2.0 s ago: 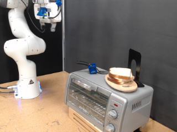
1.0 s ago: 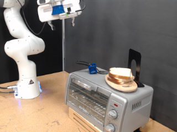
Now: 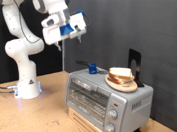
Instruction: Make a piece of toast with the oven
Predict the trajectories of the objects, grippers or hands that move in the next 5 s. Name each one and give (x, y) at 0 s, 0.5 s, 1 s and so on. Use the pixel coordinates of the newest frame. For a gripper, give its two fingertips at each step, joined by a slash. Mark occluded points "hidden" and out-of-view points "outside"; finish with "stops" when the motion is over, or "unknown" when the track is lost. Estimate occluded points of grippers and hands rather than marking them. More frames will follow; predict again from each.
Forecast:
glass oven door with silver handle: (87, 100) (87, 100) (87, 100) (87, 100) (86, 100) (84, 101) (80, 104) (77, 107) (75, 110) (73, 114) (71, 119)
gripper: (62, 49)/(78, 43) (64, 64)/(79, 57) (64, 66)/(79, 60) (62, 75)/(77, 68) (60, 86)/(75, 79) (55, 88)/(70, 82) (46, 92)/(63, 87) (41, 96)/(58, 91) (39, 104)/(57, 100) (36, 112)/(55, 108) (32, 123)/(52, 119)

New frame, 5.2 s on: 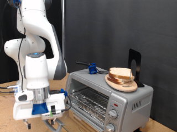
glass oven door with silver handle: (70, 122) (69, 125) (69, 124) (69, 124) (69, 124) stops
gripper: (31, 127)/(51, 124) outside/(51, 131) outside/(48, 130) (25, 131)/(45, 126) (22, 128)/(41, 123) (19, 126)/(38, 122) (35, 116)/(50, 106) (41, 97)/(55, 84) (34, 79)/(48, 67) (31, 72)/(45, 61) (54, 65)/(63, 53)

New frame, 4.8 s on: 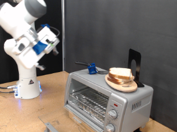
gripper: (45, 68)/(56, 55) (60, 62)/(67, 51) (72, 53)/(76, 44) (82, 42)/(84, 35) (82, 42)/(85, 36) (86, 46)/(88, 41) (86, 55)/(88, 50) (87, 65)/(88, 60) (91, 70)/(92, 64) (93, 71)/(93, 65) (92, 70)/(93, 66)

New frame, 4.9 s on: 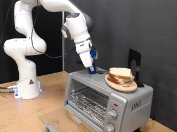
slotted spatula with blue grip block: (93, 68) (92, 68) (92, 67) (95, 64) (86, 62) (77, 61) (68, 59) (69, 58) (71, 56) (75, 58) (79, 61)
gripper: (93, 70)/(93, 66) (92, 70)/(92, 67) (91, 69)/(92, 65) (93, 65)/(94, 61) (90, 55)/(92, 52) (71, 56)/(74, 53) (63, 61)/(67, 57) (62, 62)/(66, 58) (67, 55)/(71, 51) (71, 59)/(74, 56) (76, 63)/(79, 59)

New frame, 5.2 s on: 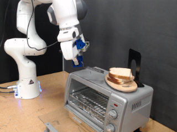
slotted spatula with blue grip block: (81, 62) (84, 64) (86, 64) (86, 64) (87, 65) (90, 66) (93, 67) (97, 68) (101, 67) (105, 68) (107, 69)
slice of white bread: (121, 73) (121, 73) (121, 73) (121, 73) (122, 73) (123, 74) (125, 74) stops
gripper: (77, 64)/(81, 60) (80, 65)/(83, 61) (82, 65)/(85, 61) (82, 65)/(85, 61) (83, 66)/(86, 62) (86, 66)/(89, 62) (89, 69)/(92, 64) (94, 69)/(97, 64) (99, 68)/(101, 63) (101, 70)/(103, 65) (103, 71)/(106, 67)

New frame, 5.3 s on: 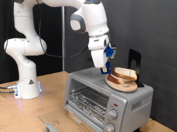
slotted spatula with blue grip block: (108, 69) (110, 69) (109, 69) (105, 65) (99, 60) (95, 57) (85, 58) (74, 59) (67, 63) (60, 75) (56, 82)
slice of white bread: (125, 74) (126, 74) (125, 73) (122, 69) (115, 64) (111, 60) (100, 62) (89, 63) (81, 67) (74, 80) (71, 89)
gripper: (105, 70)/(107, 66) (108, 70)/(110, 65) (107, 70)/(109, 66) (103, 67)/(105, 63) (96, 62)/(98, 58) (95, 59)/(97, 55) (80, 61)/(83, 57) (67, 61)/(71, 57) (64, 62)/(68, 58) (53, 78)/(60, 74) (49, 89)/(54, 84)

